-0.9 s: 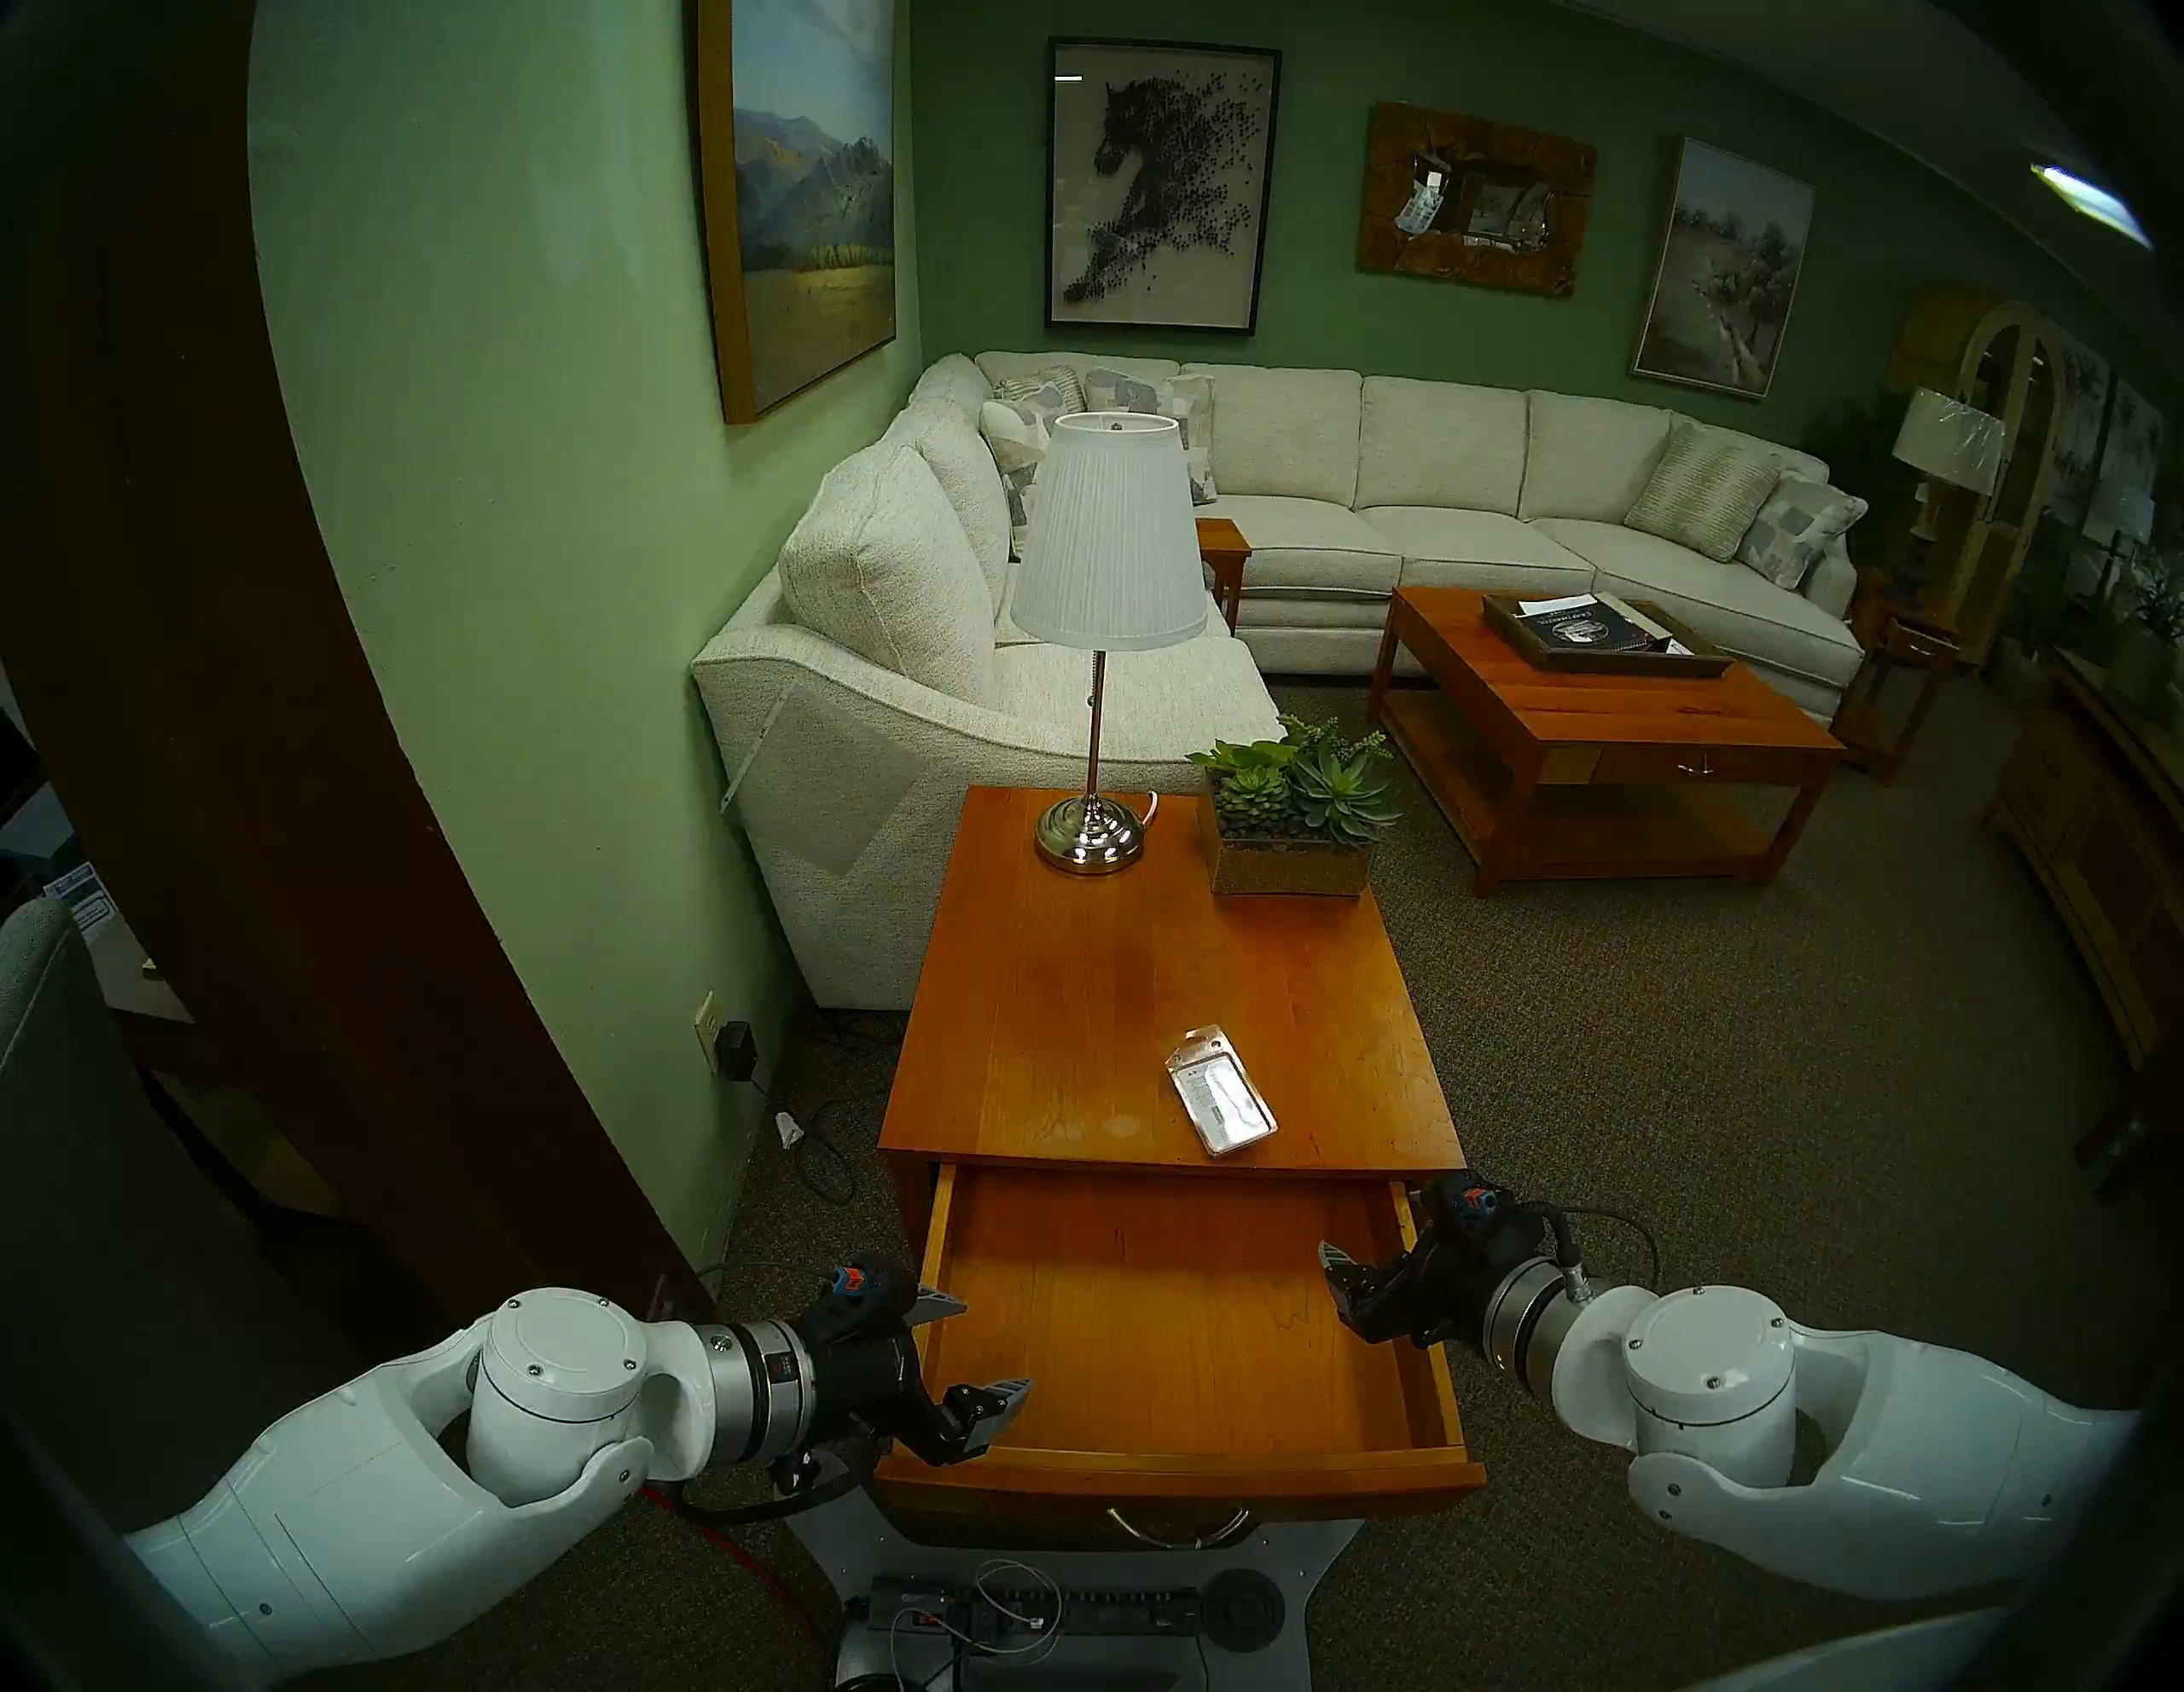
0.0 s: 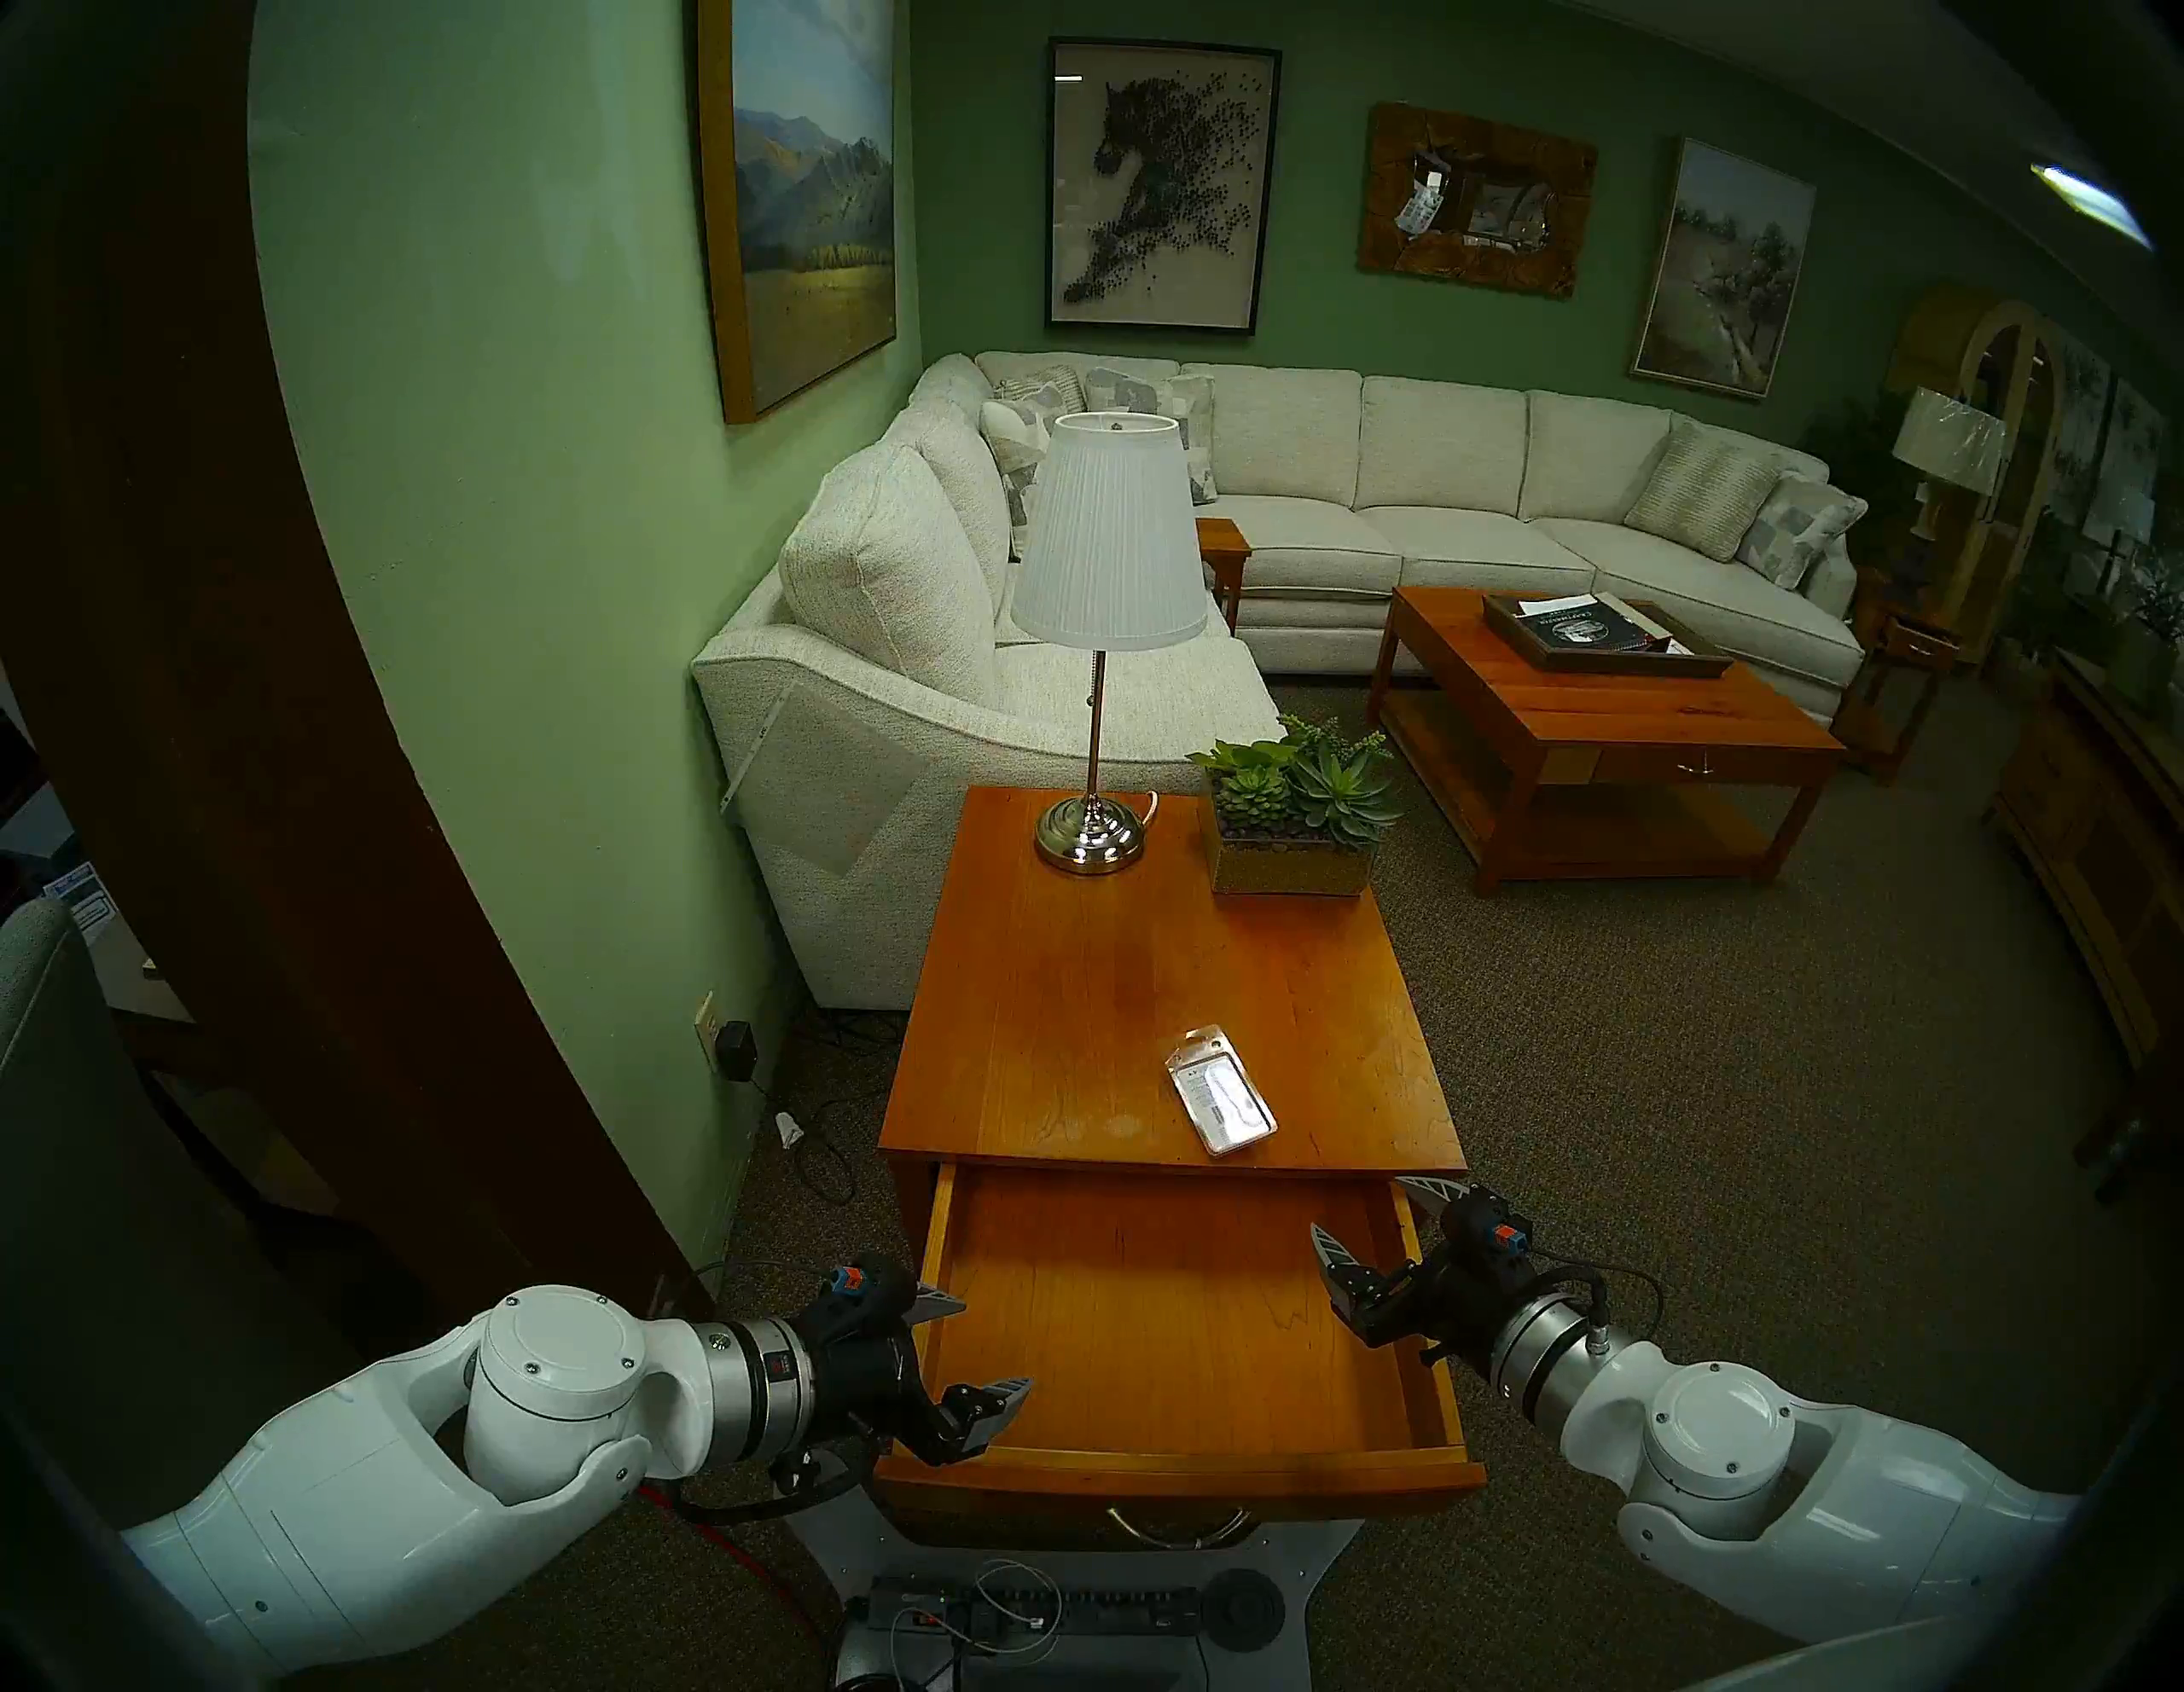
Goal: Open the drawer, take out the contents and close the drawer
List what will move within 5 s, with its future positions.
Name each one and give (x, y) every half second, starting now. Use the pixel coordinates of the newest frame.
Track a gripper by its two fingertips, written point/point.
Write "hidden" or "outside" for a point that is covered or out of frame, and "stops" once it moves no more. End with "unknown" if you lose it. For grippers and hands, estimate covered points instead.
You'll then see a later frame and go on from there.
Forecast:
wooden drawer with metal handle: (1177, 1310) (1177, 1310) (1177, 1310) (1177, 1310) (1177, 1310) (1177, 1304) (1175, 1277) (1173, 1240) (1170, 1164) (1167, 1107) (1166, 1082)
robot's left gripper: (936, 1387)/(1003, 1464) (937, 1385)/(1003, 1464) (937, 1384)/(1003, 1463) (939, 1403)/(1003, 1487) (913, 1512)/(969, 1606) (922, 1615)/outside (959, 1597)/(1013, 1685) (991, 1543)/(1052, 1628) (1009, 1432)/(1075, 1505) (988, 1348)/(1054, 1410) (978, 1265)/(1045, 1319)
robot's right gripper: (1444, 1298)/(1359, 1343) (1426, 1274)/(1348, 1322) stops

